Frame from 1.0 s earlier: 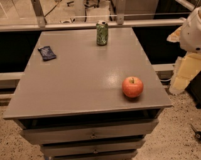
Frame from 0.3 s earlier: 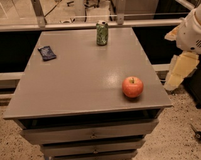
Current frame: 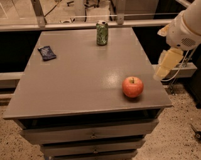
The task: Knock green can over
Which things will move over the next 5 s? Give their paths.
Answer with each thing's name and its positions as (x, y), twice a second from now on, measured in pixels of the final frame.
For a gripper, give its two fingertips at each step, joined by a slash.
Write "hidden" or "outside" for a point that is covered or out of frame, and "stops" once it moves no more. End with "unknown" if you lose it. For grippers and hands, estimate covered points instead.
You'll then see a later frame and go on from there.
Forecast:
green can: (102, 33) (102, 33) (102, 33) (102, 33) (102, 33) (102, 33) (102, 33) (101, 32) (100, 29) (105, 34) (110, 40)
robot gripper: (156, 78)/(158, 33) (141, 63)/(147, 24) (128, 52)/(138, 20) (117, 43)/(131, 18) (107, 38)/(123, 18) (101, 38)/(115, 21) (95, 38)/(106, 24) (94, 34)/(96, 26) (95, 30)/(95, 23) (102, 38)/(100, 28) (109, 46)/(104, 33)

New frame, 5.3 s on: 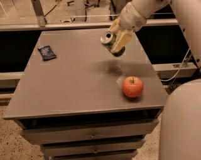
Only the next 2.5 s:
green can: (113, 44) (110, 58) (106, 68) (94, 74) (90, 78) (89, 81)
robot gripper: (113, 51)/(107, 36) (113, 66)/(103, 49) (109, 77)/(98, 58) (106, 81)/(90, 57) (110, 79)/(92, 51) (117, 73)/(101, 42)

